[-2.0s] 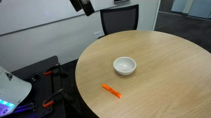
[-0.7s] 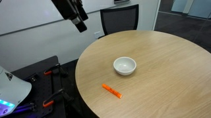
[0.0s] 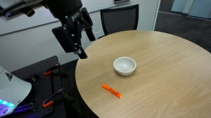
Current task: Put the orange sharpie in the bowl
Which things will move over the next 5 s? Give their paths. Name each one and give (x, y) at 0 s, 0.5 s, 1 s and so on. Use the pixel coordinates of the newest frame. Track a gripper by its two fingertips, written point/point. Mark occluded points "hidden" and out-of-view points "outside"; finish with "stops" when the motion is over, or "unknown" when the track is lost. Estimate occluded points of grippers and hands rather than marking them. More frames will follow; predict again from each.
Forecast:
gripper: (86, 57)/(93, 41) (100, 72)/(106, 56) (107, 77)/(113, 61) (104, 80)/(111, 64) (96, 82)/(106, 67) (91, 89)/(104, 75) (94, 90)/(107, 78) (101, 93)/(113, 81) (104, 95)/(116, 84) (108, 96)/(115, 89) (110, 96)/(114, 92)

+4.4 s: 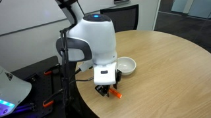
orange sharpie: (112, 91) (113, 90) (114, 89) (116, 87) (117, 73) (120, 61) (124, 61) (128, 64) (128, 67) (127, 65) (127, 65)
gripper: (108, 96)/(115, 88) (109, 96)/(115, 91) (112, 94)/(114, 92) (116, 90)/(118, 87) (121, 75)/(122, 72) (122, 63)/(123, 60) (127, 63)/(127, 61) (130, 65)/(130, 63) (130, 68)/(131, 62) (132, 68)/(133, 56) (127, 61)/(128, 51)

